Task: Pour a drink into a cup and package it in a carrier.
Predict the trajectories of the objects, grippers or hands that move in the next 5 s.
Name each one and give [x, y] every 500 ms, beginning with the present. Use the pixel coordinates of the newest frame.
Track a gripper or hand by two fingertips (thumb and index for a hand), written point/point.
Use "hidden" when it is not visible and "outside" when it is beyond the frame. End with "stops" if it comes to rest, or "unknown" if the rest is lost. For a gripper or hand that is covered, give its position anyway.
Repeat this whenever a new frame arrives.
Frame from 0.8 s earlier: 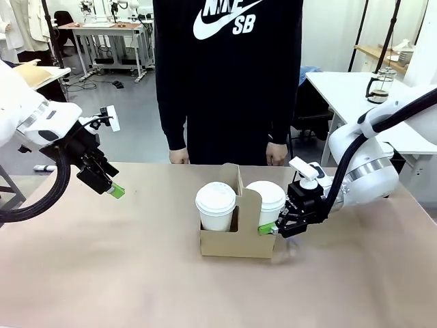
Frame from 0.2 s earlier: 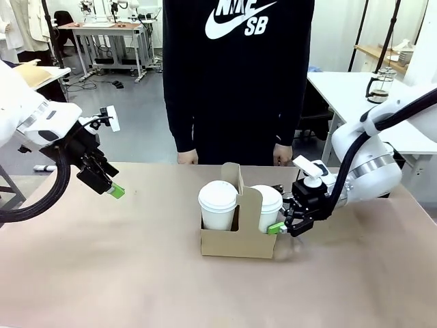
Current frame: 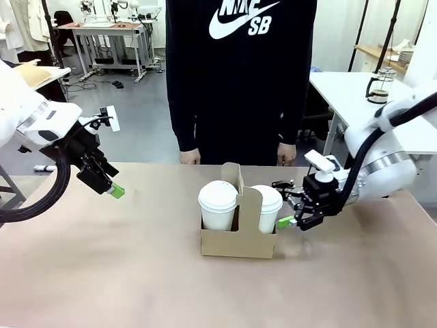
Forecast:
brown cardboard cup carrier: [238, 216] [238, 216] [238, 216] [238, 216] [238, 216] [238, 216] [236, 201] [260, 152] [314, 114] [365, 91] [390, 87]
white lidded paper cup: [218, 210] [218, 210] [218, 210] [218, 210] [218, 210] [218, 210] [218, 193] [252, 148] [319, 111] [377, 89] [399, 88]
white lidded paper cup: [263, 213] [263, 213] [263, 213] [263, 213] [263, 213] [263, 213] [261, 197] [270, 143] [311, 106] [356, 87] [381, 86]
hand on the left: [198, 164]/[193, 167] [201, 163]/[196, 166] [203, 163]/[198, 166] [204, 163]/[199, 166] [205, 163]/[200, 166] [243, 155]/[228, 163] [247, 156]/[239, 163] [270, 117]/[263, 122] [326, 83]/[321, 88] [383, 62]/[380, 67] [395, 68]/[391, 74]
hand on the right: [280, 164]/[286, 165] [283, 164]/[288, 165] [284, 164]/[290, 165] [285, 164]/[291, 165] [286, 165]/[292, 165] [287, 164]/[292, 165] [287, 151]/[286, 155] outside outside outside outside
robot's right gripper: [258, 202]/[274, 224] [294, 186]/[306, 208] [358, 179]/[356, 194] [374, 193]/[367, 204] stops

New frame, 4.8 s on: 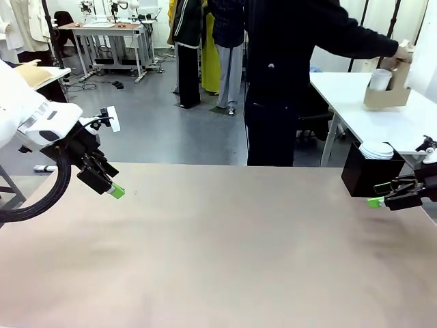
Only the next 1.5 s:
brown cardboard cup carrier: [389, 87] [392, 88] [395, 90] [398, 92]
white lidded paper cup: [397, 87] [401, 89] [404, 90] [407, 92]
white lidded paper cup: [380, 85] [384, 87] [387, 88] [391, 90]
hand on the left: [412, 56]/[408, 62] [369, 86]/[365, 91] [327, 116]/[322, 120] [293, 139]/[287, 143]

